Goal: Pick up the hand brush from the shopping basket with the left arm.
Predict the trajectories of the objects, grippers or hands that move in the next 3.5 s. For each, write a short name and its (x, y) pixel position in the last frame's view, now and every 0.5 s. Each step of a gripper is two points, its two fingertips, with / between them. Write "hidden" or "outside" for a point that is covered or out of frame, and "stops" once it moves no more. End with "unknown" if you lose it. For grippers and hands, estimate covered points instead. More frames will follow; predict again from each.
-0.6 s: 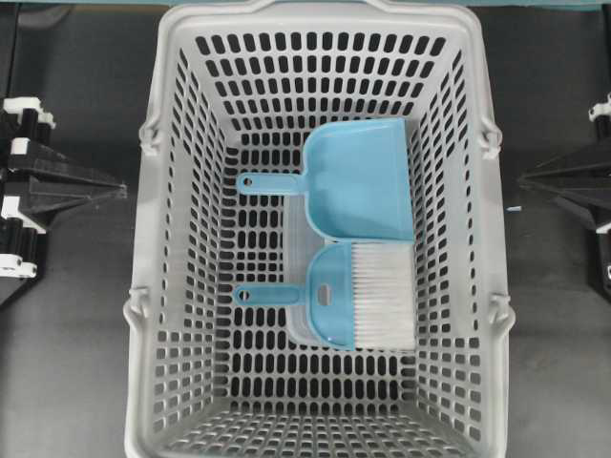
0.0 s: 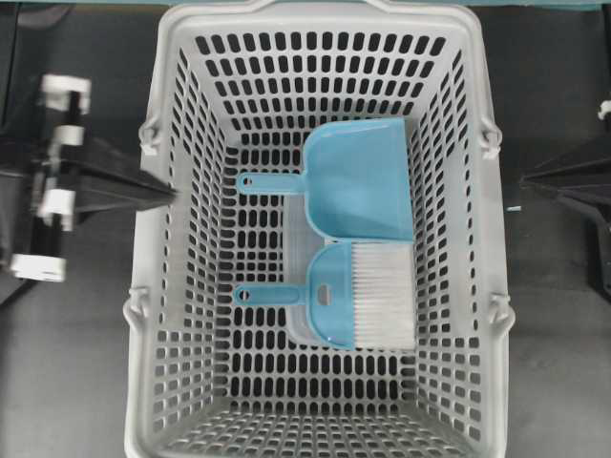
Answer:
blue hand brush with white bristles: (342, 296) (342, 296) (342, 296) (342, 296) (342, 296) (344, 291) (347, 283) (350, 275)
robot's left gripper: (184, 196)/(183, 204) (254, 210)/(252, 228) (274, 219)/(275, 292) (275, 258)/(274, 324) (275, 267)/(273, 329) (281, 287)/(280, 309) (282, 277)/(281, 301) (299, 270)/(294, 297)
robot's right gripper: (541, 199)/(540, 184) (550, 242)/(542, 158) (566, 238)/(557, 156) (568, 237)/(560, 157) (565, 240)/(558, 160) (564, 241)/(556, 161) stops

